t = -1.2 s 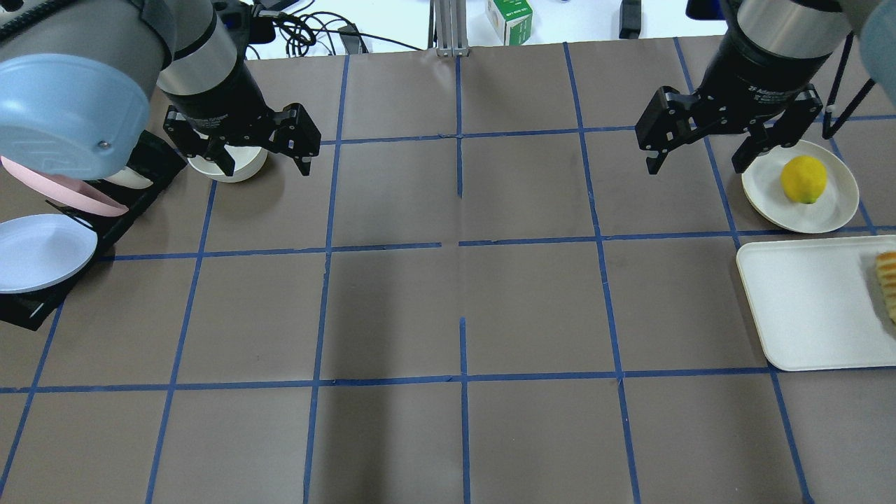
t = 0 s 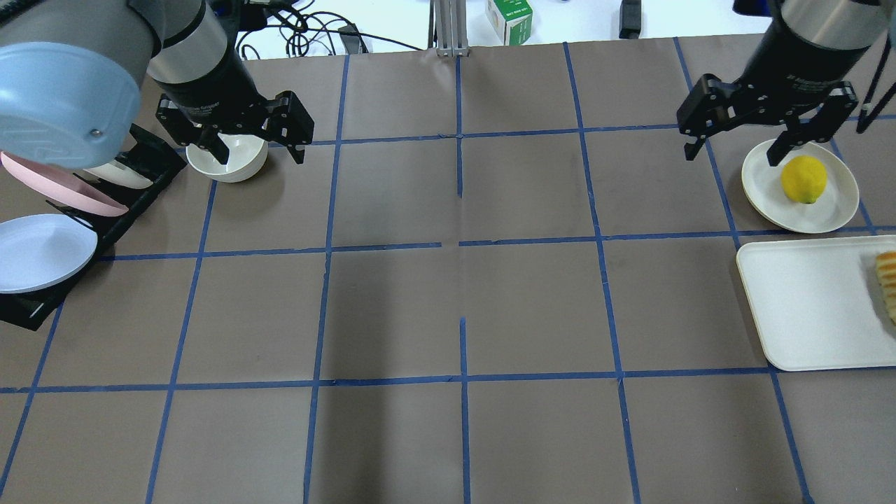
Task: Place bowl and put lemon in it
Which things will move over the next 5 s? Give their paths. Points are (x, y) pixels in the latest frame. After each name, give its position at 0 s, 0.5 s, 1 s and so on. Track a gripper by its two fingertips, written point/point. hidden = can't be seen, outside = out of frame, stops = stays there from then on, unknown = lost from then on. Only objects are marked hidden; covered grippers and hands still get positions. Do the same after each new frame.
white bowl: (227, 147) (227, 147) (227, 147) (227, 147) (227, 147) (230, 145) (236, 144) (238, 143) (297, 150) (366, 159) (440, 186)
yellow lemon: (804, 179) (804, 179) (804, 179) (804, 179) (804, 179) (808, 180) (821, 174) (829, 160) (782, 148) (725, 137) (664, 141)
robot's left gripper: (230, 157)/(298, 157) (179, 140)/(237, 141) (186, 131)/(228, 132) (186, 134)/(208, 135) (191, 146)/(211, 146) (201, 147)/(205, 148) (206, 145)/(206, 145) (206, 144)/(206, 144) (235, 147)/(235, 147) (326, 165)/(326, 165) (408, 195)/(408, 195)
robot's right gripper: (689, 157)/(765, 162) (762, 145)/(836, 150) (804, 152)/(867, 148) (803, 169)/(858, 163) (787, 178)/(839, 174) (785, 181)/(828, 178) (800, 175)/(832, 172) (808, 163)/(843, 159) (778, 145)/(814, 140) (701, 139)/(739, 135) (638, 144)/(677, 140)

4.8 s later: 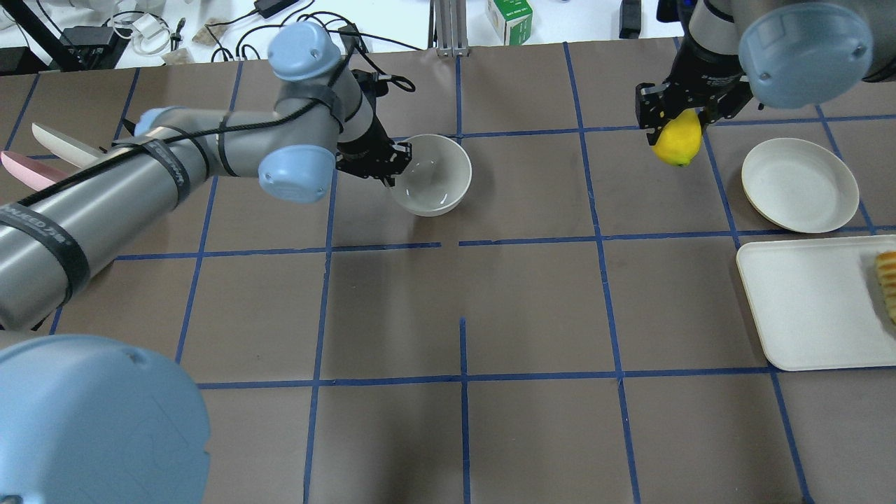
white bowl: (428, 175) (454, 203) (454, 218) stops
yellow lemon: (678, 139) (642, 143) (617, 147) (606, 148) (573, 155) (501, 181) (460, 211) (452, 229) stops
robot's left gripper: (391, 182)/(391, 182) (415, 210)/(415, 210) (416, 224)/(416, 224) (397, 219)/(424, 215) (330, 180)/(383, 172) (280, 166)/(344, 160) (264, 178)/(331, 173) (259, 156)/(325, 152) (256, 150)/(323, 146) stops
robot's right gripper: (653, 142)/(691, 138) (617, 146)/(655, 144) (595, 148)/(632, 147) (585, 150)/(622, 150) (554, 154)/(590, 155) (484, 180)/(517, 182) (445, 211)/(477, 214) (438, 229)/(469, 232) (436, 221)/(471, 223) (468, 180)/(523, 188) (584, 158)/(650, 164)

